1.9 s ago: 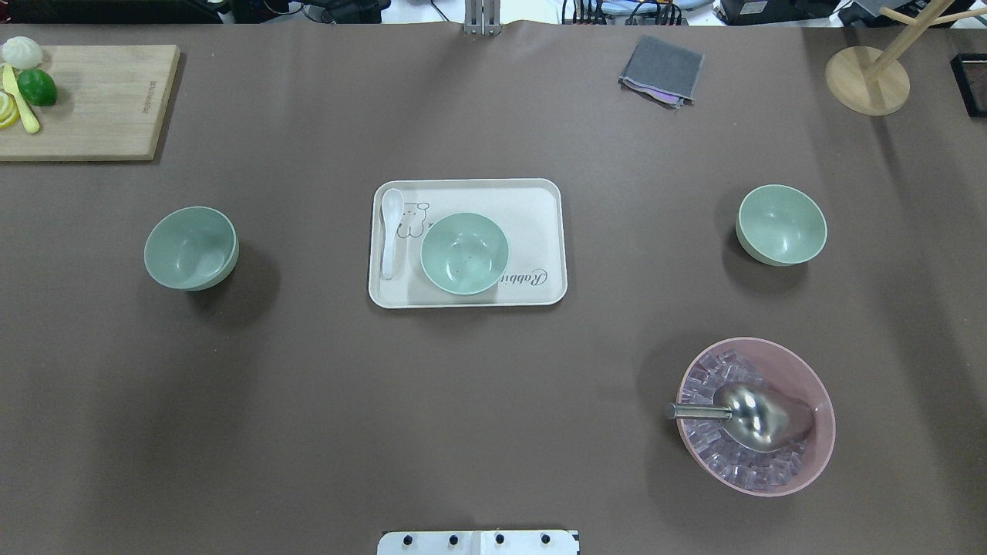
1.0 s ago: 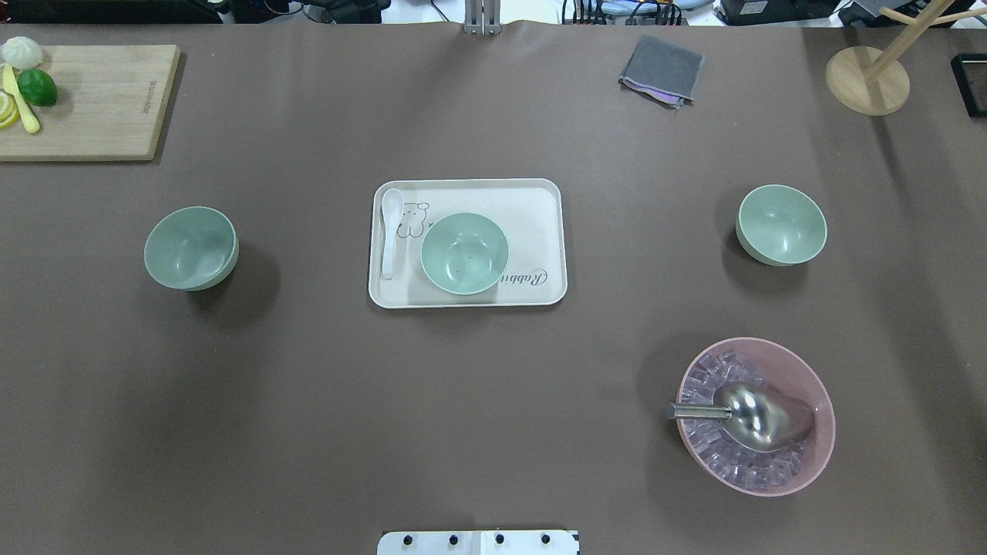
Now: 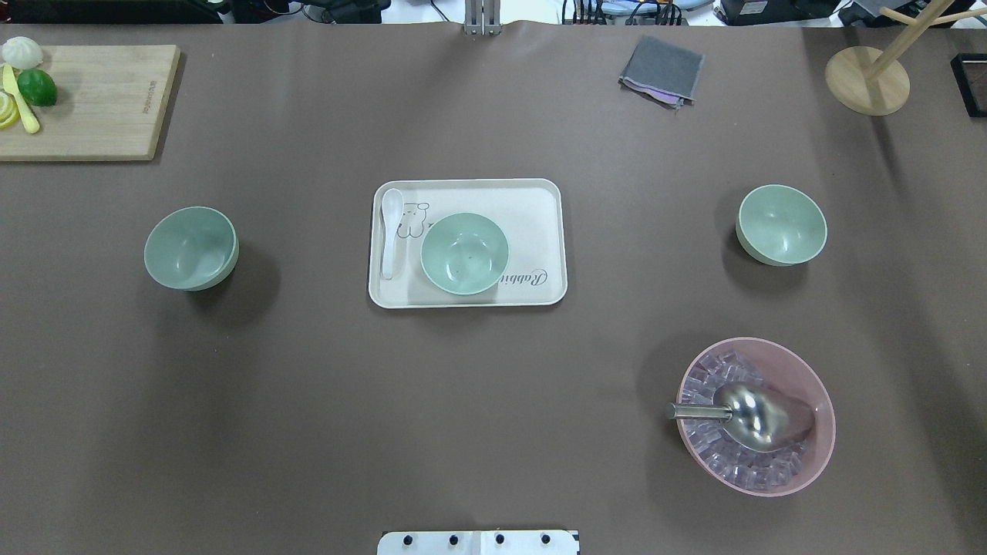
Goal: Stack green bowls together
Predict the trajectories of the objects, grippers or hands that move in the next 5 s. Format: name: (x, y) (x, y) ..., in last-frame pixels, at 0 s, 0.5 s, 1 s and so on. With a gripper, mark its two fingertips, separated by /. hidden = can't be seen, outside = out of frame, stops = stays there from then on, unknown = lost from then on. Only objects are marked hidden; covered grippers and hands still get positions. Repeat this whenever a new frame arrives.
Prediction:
green bowl: (191, 248) (191, 248) (191, 248) (191, 248) (193, 250) (203, 245) (278, 206) (391, 209) (454, 219) (464, 234) (466, 242)
robot's left gripper: outside (31, 192)/(79, 206) (117, 221)/(162, 230) (153, 240)/(166, 243) (157, 241)/(165, 243) (181, 228)/(183, 229) (267, 195)/(269, 196) (374, 203)/(377, 203) (417, 218)/(420, 218) (423, 235)/(426, 235) (425, 237)/(427, 237)
robot's right gripper: outside (943, 234)/outside (909, 237)/(973, 228) (901, 234)/(965, 225) (900, 234)/(963, 224) stops

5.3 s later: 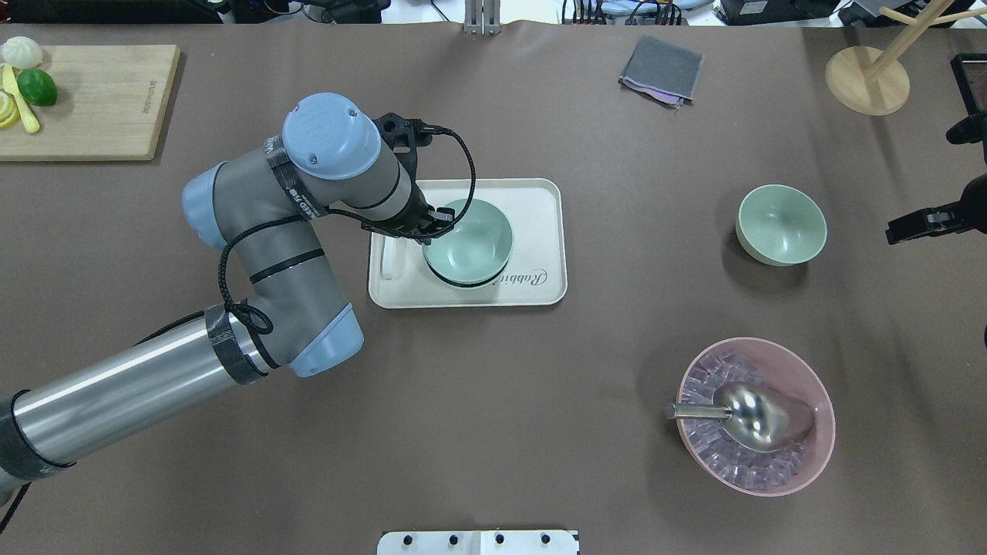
robot's left gripper: (427, 236)/(430, 236) (428, 236)/(430, 236) (428, 237)/(431, 237) (428, 237)/(431, 237) (425, 236)/(435, 237) (390, 225)/(444, 226) (240, 181)/(296, 196) (54, 155)/(108, 173) (6, 175)/(62, 190) stops
robot's right gripper: (893, 236)/(956, 225) (893, 236)/(956, 225) (893, 236)/(956, 226) (892, 235)/(955, 225) (891, 234)/(954, 223) (888, 232)/(950, 221) (869, 224)/(930, 213) (813, 206)/(871, 201) (794, 211)/(847, 210) (810, 226)/(845, 226) (809, 226)/(834, 226)

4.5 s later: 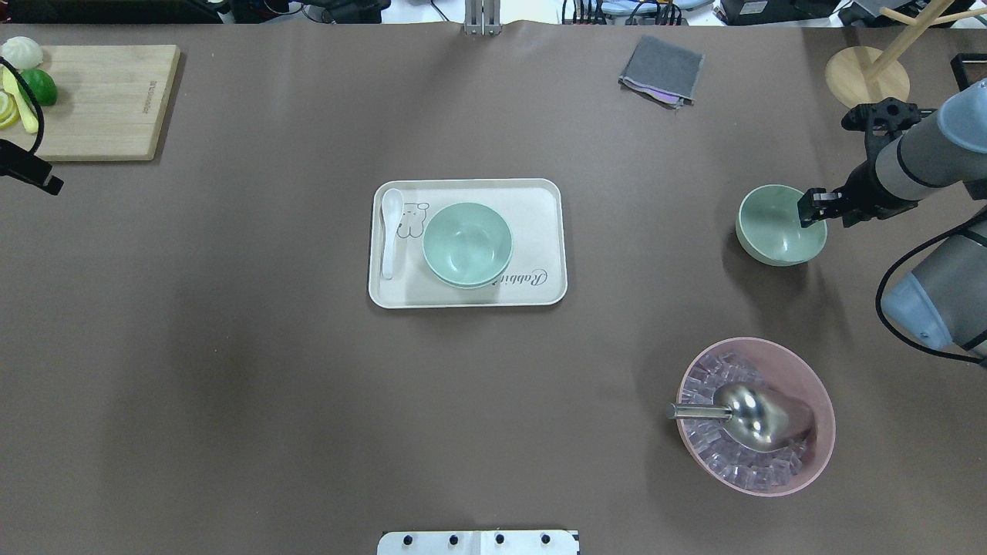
green bowl: (780, 225) (780, 226) (779, 227) (763, 220) (678, 177) (585, 181) (534, 200) (482, 219) (462, 234) (466, 240) (467, 240)
robot's left gripper: (4, 176)/(60, 190) (3, 175)/(59, 189) (3, 176)/(59, 190) (4, 178)/(59, 192) outside/(38, 191) outside outside stops
robot's right gripper: (809, 225)/(845, 224) (809, 226)/(835, 226) (817, 225)/(820, 225) (794, 212)/(797, 212) (720, 179)/(723, 180) (624, 190)/(627, 191) (538, 227)/(540, 228) (504, 241)/(507, 242) (503, 252)/(506, 253) stops

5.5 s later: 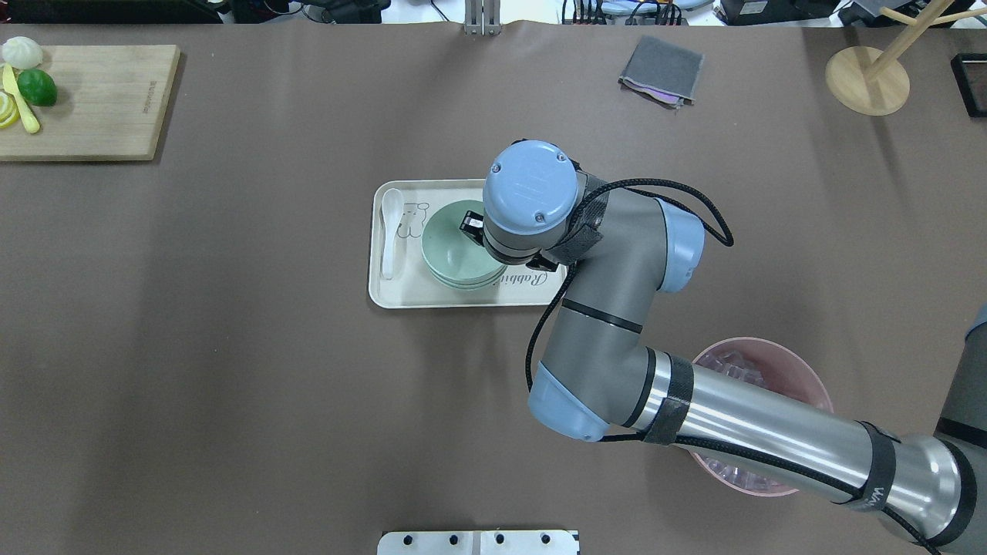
robot's right gripper: (504, 251)/(512, 255) (491, 222)/(541, 243) (591, 177)/(650, 189) (780, 166)/(844, 157) (976, 191)/outside outside outside outside outside outside outside

